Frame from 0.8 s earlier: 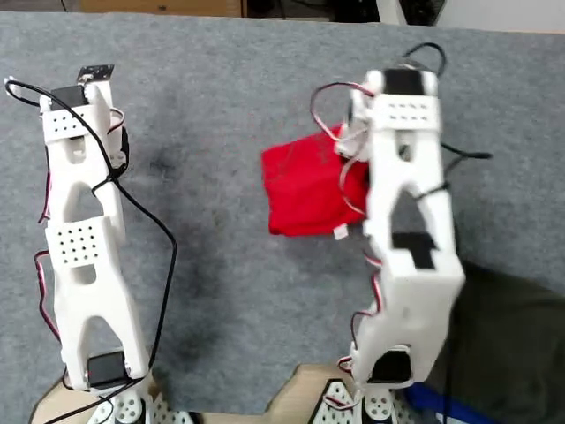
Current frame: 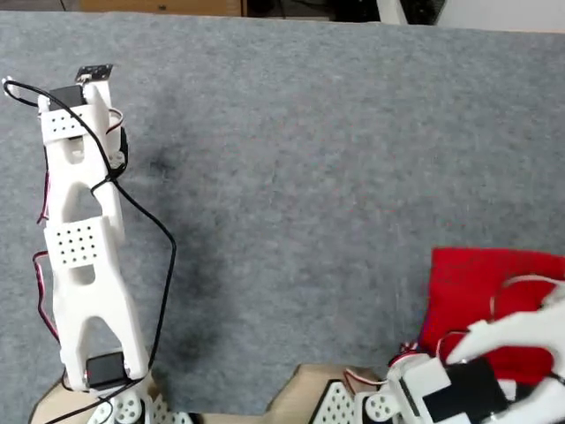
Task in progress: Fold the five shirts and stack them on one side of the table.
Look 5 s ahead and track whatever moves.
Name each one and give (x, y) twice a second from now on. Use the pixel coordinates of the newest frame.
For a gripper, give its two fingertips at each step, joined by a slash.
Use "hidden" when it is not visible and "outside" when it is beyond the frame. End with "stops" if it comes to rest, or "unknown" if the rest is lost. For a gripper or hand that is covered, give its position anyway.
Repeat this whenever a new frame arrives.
red folded shirt: (505, 318) (512, 328) (517, 336) stops
left gripper: (120, 163)/(109, 164) (111, 160)/(101, 162) (98, 147)/(87, 149) (126, 188)/(115, 189) (126, 281)/(115, 284) (140, 310)/(129, 312) (134, 312)/(124, 314) stops
right gripper: outside outside outside (448, 216)/(468, 217) (382, 230)/(396, 230) (358, 261)/(371, 259) (355, 281)/(367, 279) (355, 292)/(367, 291) stops

